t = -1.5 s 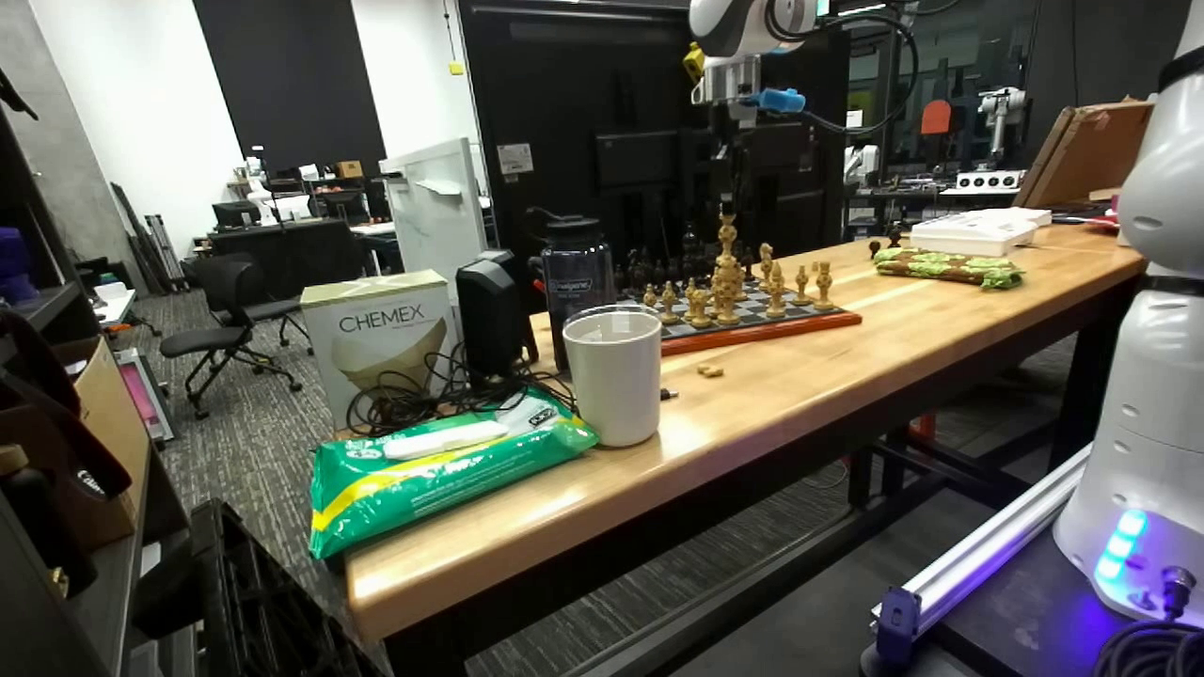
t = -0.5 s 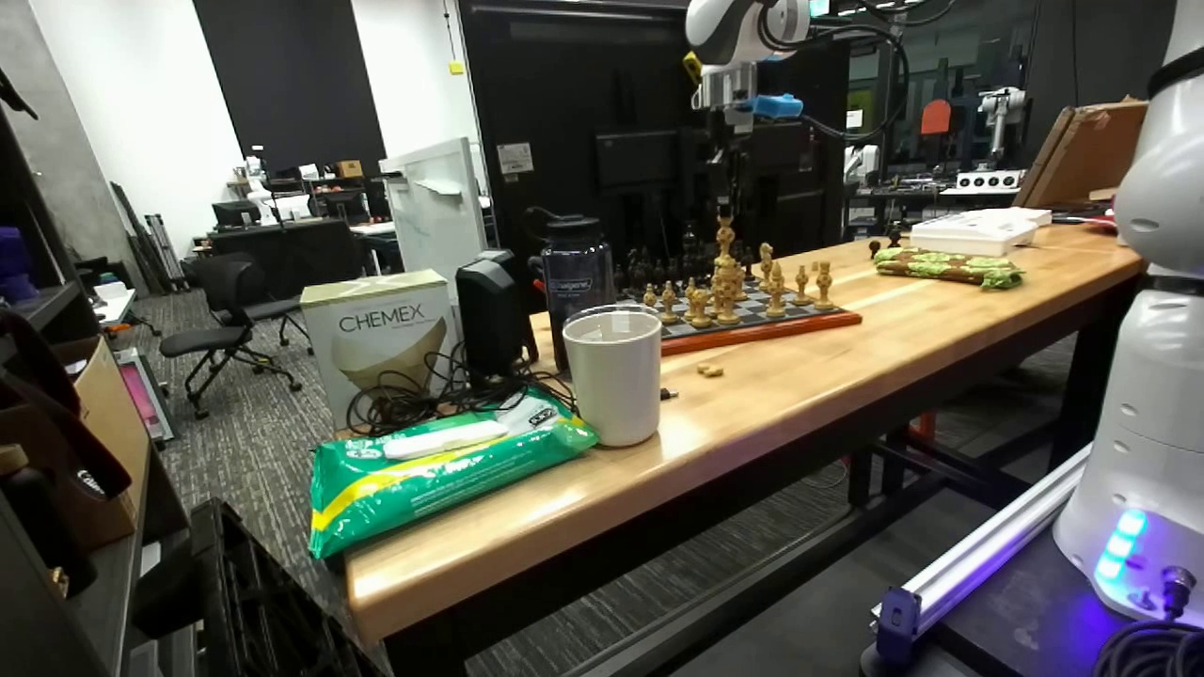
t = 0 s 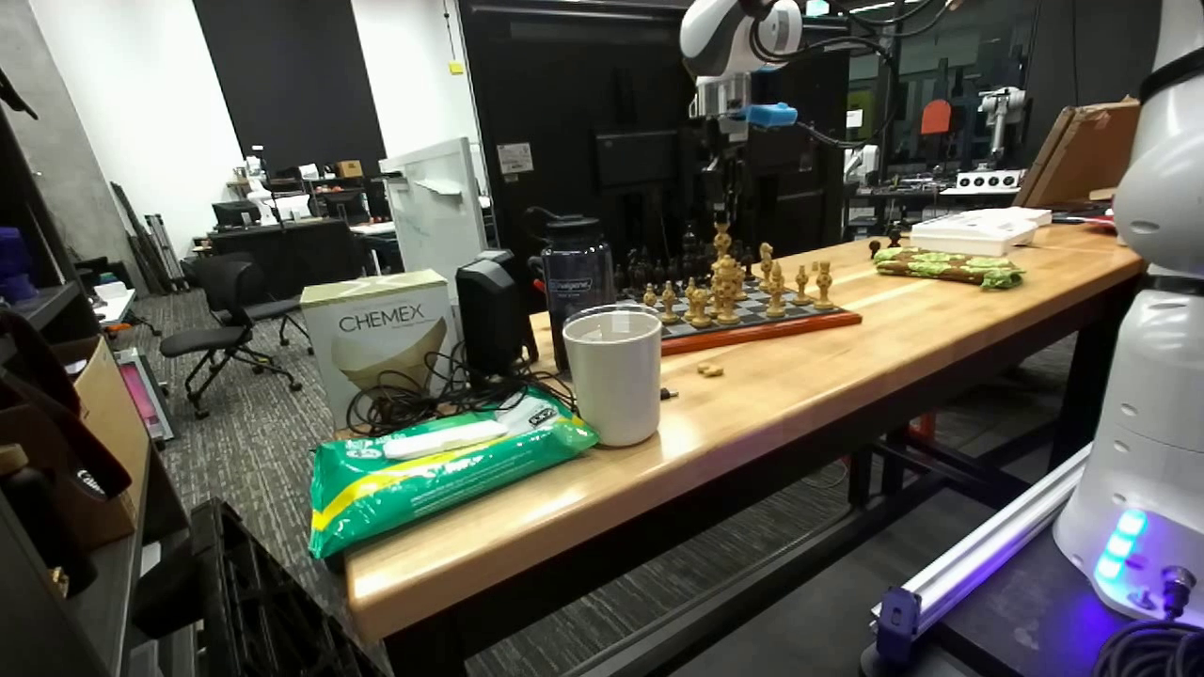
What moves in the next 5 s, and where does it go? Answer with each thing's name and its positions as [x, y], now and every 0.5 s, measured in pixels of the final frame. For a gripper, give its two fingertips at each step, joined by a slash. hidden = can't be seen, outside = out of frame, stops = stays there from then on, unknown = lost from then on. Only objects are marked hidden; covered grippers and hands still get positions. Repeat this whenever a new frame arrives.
gripper: [729, 221]/[723, 224] [728, 222]/[722, 225] [732, 228]/[726, 231] [734, 236]/[728, 239] [734, 242]/[728, 245] [737, 241]/[726, 247] [740, 233]/[722, 242] [738, 226]/[720, 234] [748, 226]/[731, 234] [753, 235]/[738, 245] [757, 242]/[741, 253]

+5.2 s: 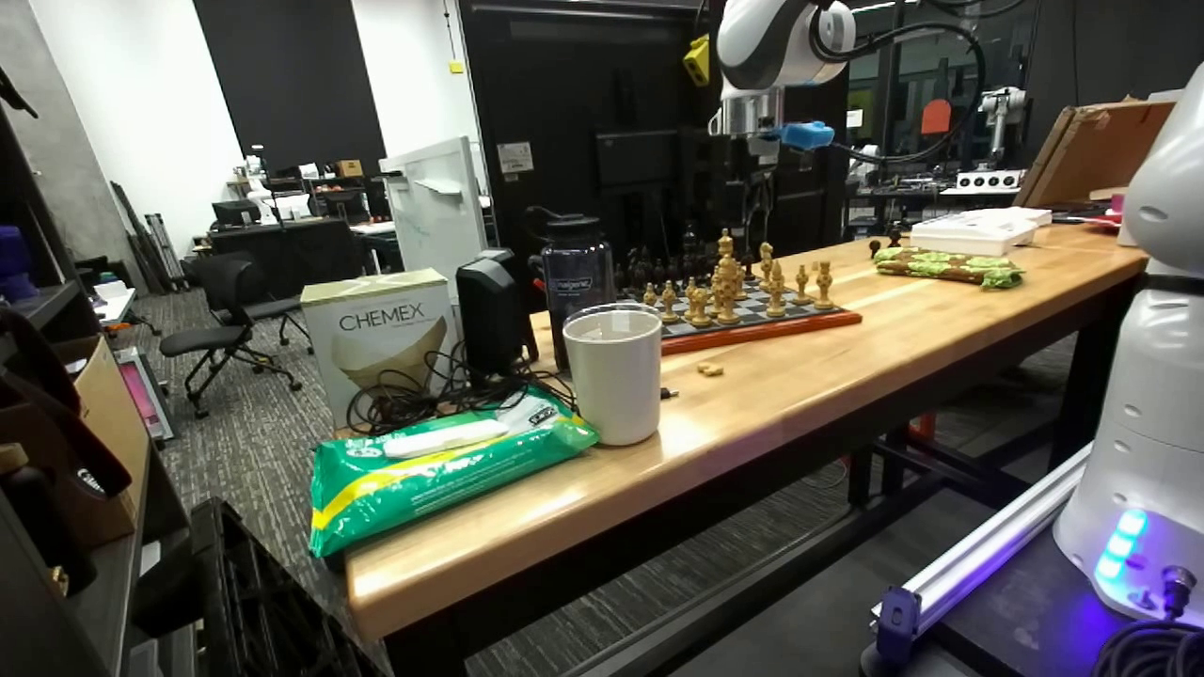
light wooden chess king: [726, 288] [726, 288] [726, 288] [726, 288] [726, 288] [726, 288] [726, 288] [725, 288] [725, 281] [726, 271] [727, 257]
gripper: [758, 242]/[741, 253] [758, 244]/[742, 256] [753, 242]/[741, 255] [735, 248]/[738, 261] [727, 252]/[738, 264] [721, 266]/[737, 276] [721, 275]/[737, 283] [725, 282]/[731, 286] [726, 282]/[733, 285] [724, 266]/[730, 269] [726, 245]/[732, 247]

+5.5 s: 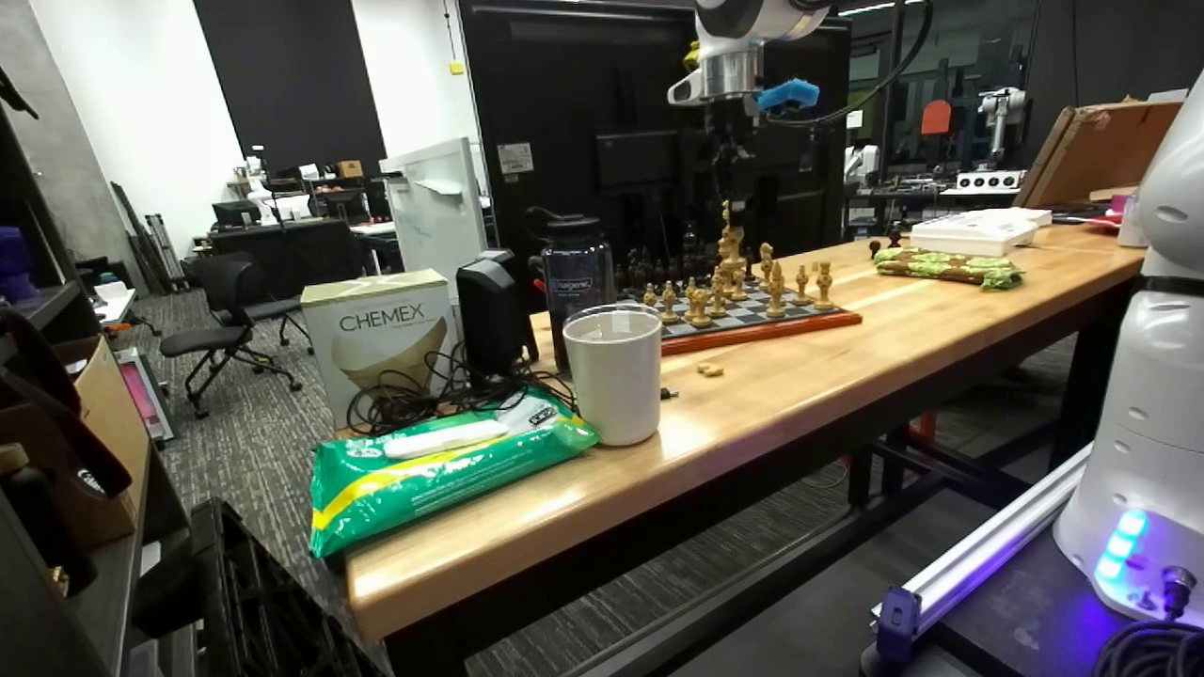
light wooden chess king: [730, 239] [731, 224] [726, 226] [710, 223] [696, 227] [686, 232] [685, 241] [686, 252] [687, 257] stops
gripper: [731, 227]/[736, 228] [731, 209]/[737, 211] [726, 212]/[731, 214] [711, 211]/[715, 213] [695, 215]/[699, 218] [685, 221]/[689, 224] [686, 231]/[689, 234] [686, 241]/[688, 244] [687, 251]/[690, 254] stops

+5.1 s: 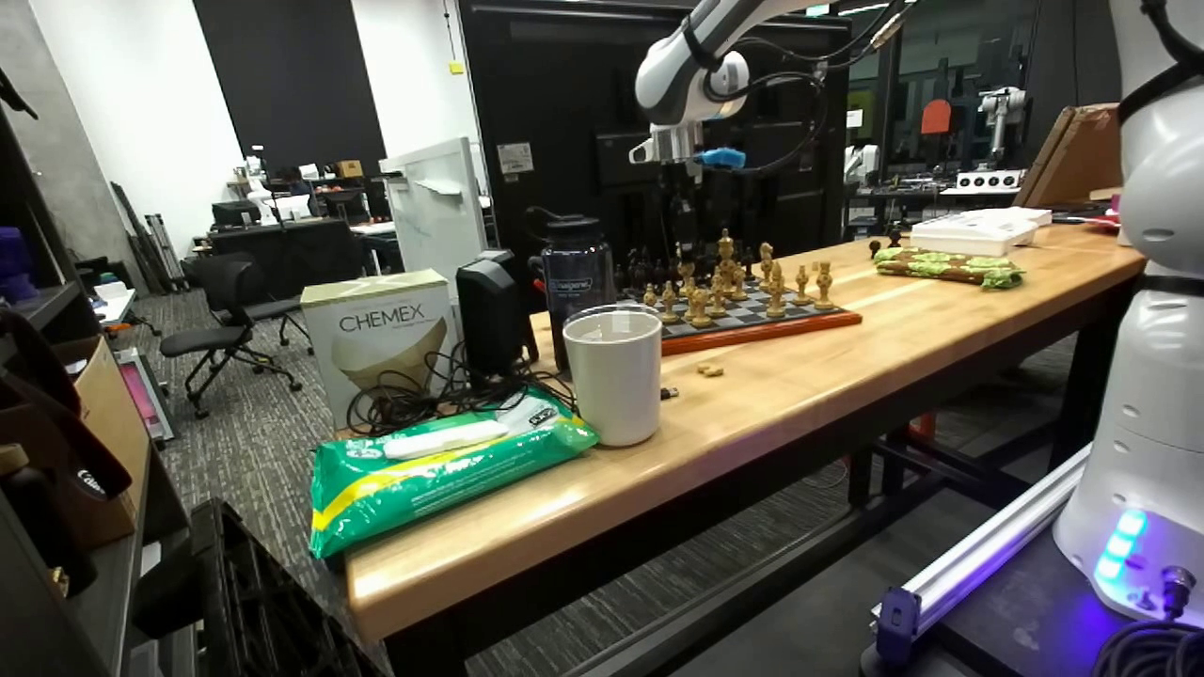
gripper: [685, 260]/[688, 263] [687, 260]/[691, 265] [687, 252]/[696, 260] [681, 237]/[690, 246] [681, 219]/[694, 227] [691, 208]/[710, 218] [708, 214]/[732, 222] [721, 226]/[747, 235] [727, 239]/[754, 248] stops

